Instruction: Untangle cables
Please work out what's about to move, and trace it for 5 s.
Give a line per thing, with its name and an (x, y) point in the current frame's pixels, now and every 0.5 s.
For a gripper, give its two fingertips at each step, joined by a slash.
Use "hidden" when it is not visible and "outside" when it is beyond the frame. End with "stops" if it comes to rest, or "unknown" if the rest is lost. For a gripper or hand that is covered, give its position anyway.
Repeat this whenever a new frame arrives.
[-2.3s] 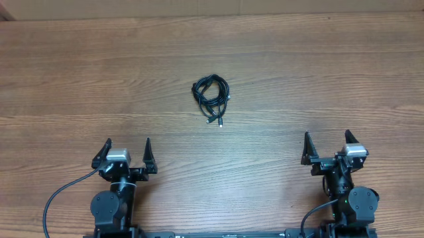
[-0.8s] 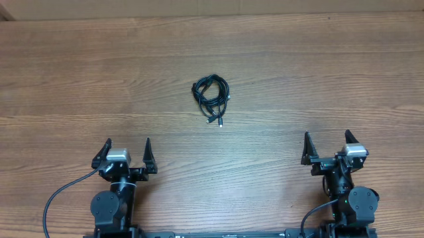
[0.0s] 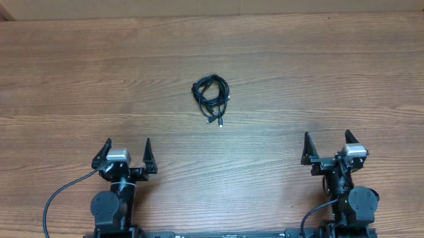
robot's left gripper: (112, 140)/(147, 140) (112, 140)/(147, 140) (112, 140)/(147, 140) (112, 134)/(149, 136) (112, 126)/(151, 132) (106, 97)/(145, 99) (137, 91)/(170, 92) (148, 91)/(179, 88) (166, 71)/(189, 69) (184, 86)/(201, 83) (193, 96)/(194, 96)

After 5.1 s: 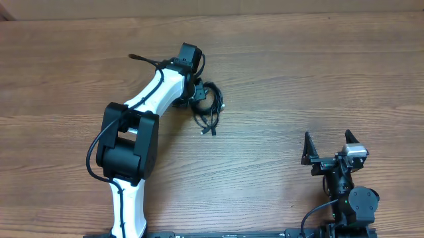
black coiled cable bundle: (206, 104) (211, 120) (211, 120) (211, 118) (212, 114) (214, 101) (211, 84) (202, 105) (215, 120) (241, 124) (263, 136)
robot's left gripper: (192, 101)/(192, 101) (173, 117)/(197, 97) (173, 92)/(189, 90) (195, 102)/(216, 109) (203, 104)/(203, 105) (198, 95)/(198, 96) (186, 73)/(187, 73) (158, 102)/(159, 102) (197, 117)/(198, 117) (214, 118)/(214, 118) (238, 128)/(238, 128)
robot's right gripper: (308, 133)/(344, 131) (308, 133)/(344, 131) (308, 133)/(344, 131) (308, 133)/(344, 131) (308, 133)/(344, 131) (308, 133)/(344, 131) (308, 133)/(344, 131) (308, 133)/(344, 131) (290, 143)/(300, 140) (278, 157)/(274, 162) (282, 152)/(277, 158)

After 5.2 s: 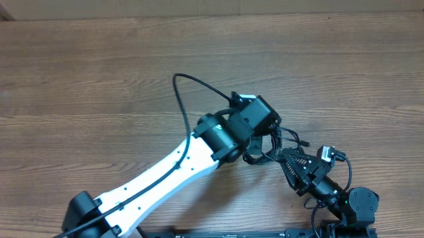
black coiled cable bundle: (271, 143) (264, 137) (242, 128) (227, 135) (222, 142) (221, 143) (223, 142) (223, 142) (223, 141) (221, 135) (220, 130)
robot's left gripper: (245, 137)/(246, 137) (242, 132)/(243, 132) (215, 114)/(215, 114) (209, 124)/(210, 125) (207, 128)/(207, 129) (207, 128)/(207, 129) (216, 123)/(216, 123) (216, 124)/(217, 125) (216, 124)/(216, 124) (203, 107)/(212, 116) (165, 96)/(202, 102)
robot's right gripper: (283, 151)/(279, 156) (281, 153)/(281, 153) (281, 153)/(281, 154) (279, 155)/(279, 156) (278, 153)/(284, 157) (276, 147)/(290, 152) (250, 159)/(263, 156) (229, 161)/(240, 155) (233, 157)/(233, 157) (230, 150)/(230, 150) (230, 145)/(231, 145)

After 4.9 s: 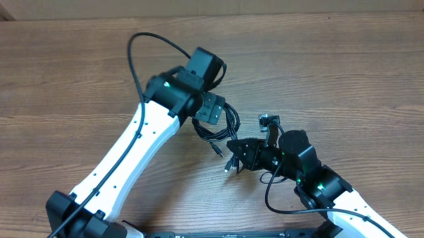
black coiled cable bundle: (218, 129) (227, 134) (227, 132) (227, 131) (216, 129) (211, 128) (217, 131) (222, 134) (226, 131) (226, 129) (220, 125)
robot's left gripper: (176, 96)/(210, 107) (120, 108)/(157, 94) (174, 145)/(194, 124) (218, 139)/(225, 128) (199, 119)/(200, 118) (201, 121)/(202, 121) (213, 131)/(214, 132) (220, 147)/(220, 148) (225, 148)/(225, 148) (225, 147)/(225, 148) (221, 137)/(221, 137)
robot's right gripper: (230, 144)/(230, 144) (231, 144)/(231, 144) (230, 140)/(230, 140) (230, 140)/(230, 140) (231, 150)/(231, 150) (217, 148)/(217, 148) (224, 136)/(224, 136) (226, 131)/(226, 131) (226, 125)/(226, 125) (219, 120)/(221, 123) (216, 121)/(227, 136)

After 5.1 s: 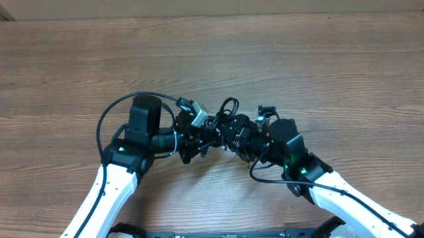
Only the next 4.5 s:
black coiled cable bundle: (219, 124) (213, 120) (217, 124) (219, 132) (219, 134) (230, 145) (242, 158) (233, 144) (223, 130) (204, 99)
robot's left gripper: (219, 136)/(219, 137) (206, 126)/(206, 127) (208, 131)/(208, 131) (211, 140)/(211, 140) (211, 140)/(211, 141) (222, 153)/(222, 153) (228, 170)/(228, 170) (225, 157)/(225, 157) (212, 135)/(212, 135) (194, 107)/(195, 107)
robot's right gripper: (216, 122)/(227, 138) (234, 136)/(251, 151) (244, 121)/(253, 122) (232, 102)/(233, 110) (231, 100)/(227, 111) (233, 95)/(230, 103) (262, 79)/(266, 88) (257, 102)/(270, 116) (249, 125)/(262, 141) (239, 140)/(251, 156)

